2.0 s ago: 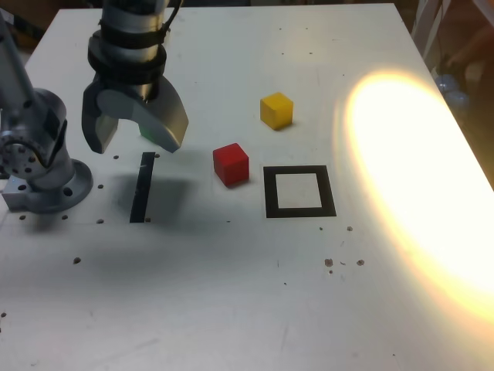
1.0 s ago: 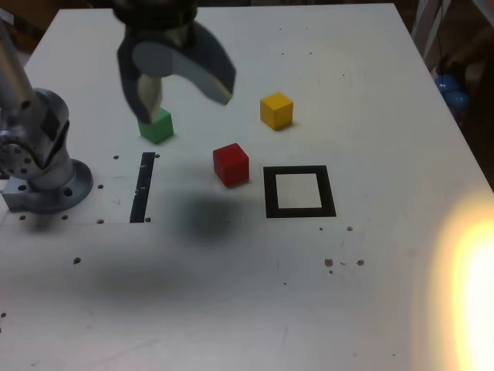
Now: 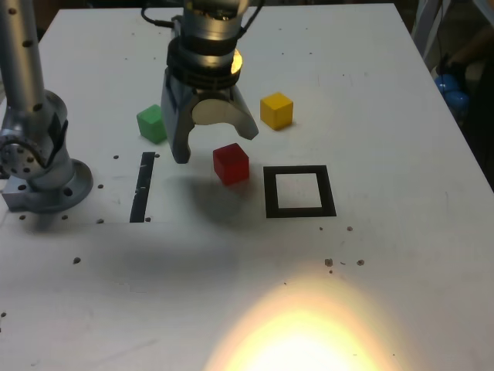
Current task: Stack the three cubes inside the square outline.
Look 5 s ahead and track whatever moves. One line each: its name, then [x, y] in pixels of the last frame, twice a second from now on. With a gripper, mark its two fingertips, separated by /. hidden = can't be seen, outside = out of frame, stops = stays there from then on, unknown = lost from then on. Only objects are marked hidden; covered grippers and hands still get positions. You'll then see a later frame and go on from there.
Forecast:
red cube: [231, 165] [231, 165] [233, 165] [239, 150] [281, 160] [295, 180] stops
gripper: [242, 146]/[182, 149] [253, 171]/[202, 172] [240, 176]/[216, 178] [236, 161]/[220, 162] [284, 173]/[267, 172] [305, 194]/[282, 192] [337, 193]/[280, 188] [316, 119]/[257, 119] [291, 65]/[244, 72] [294, 103]/[249, 104] [288, 117]/[261, 118]

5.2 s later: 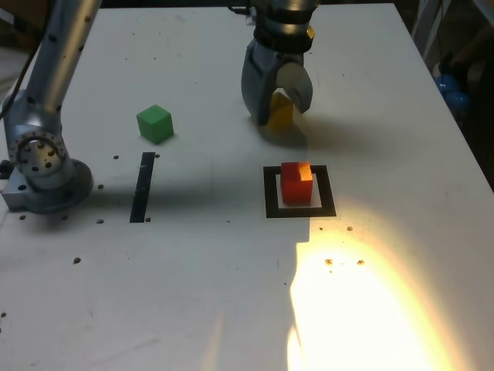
yellow cube: [277, 111] [278, 104] [282, 122] [286, 136] [288, 147] [291, 158] [294, 160] stops
gripper: [288, 118]/[264, 119] [279, 115]/[266, 116] [289, 119]/[271, 119] [291, 143]/[273, 142] [290, 158]/[272, 155] [302, 170]/[277, 166] [327, 169]/[284, 164] [338, 168]/[275, 159] [226, 98]/[167, 98] [180, 103]/[130, 107] [166, 125]/[133, 125]

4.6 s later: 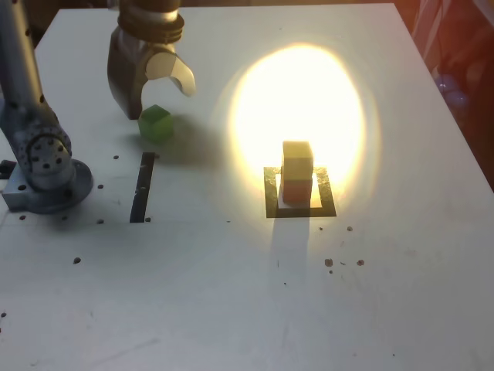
green cube: [155, 124] [159, 123] [164, 121] [198, 93] [274, 101] [292, 117] [297, 127] [296, 129] [296, 134] stops
gripper: [178, 107]/[130, 110] [167, 127]/[136, 127] [161, 130]/[147, 131] [201, 97]/[185, 97] [278, 120]/[259, 116] [298, 127]/[279, 123] [311, 140]/[286, 134] [318, 142]/[283, 133] [329, 150]/[281, 137] [341, 153]/[279, 136] [281, 107]/[211, 95]

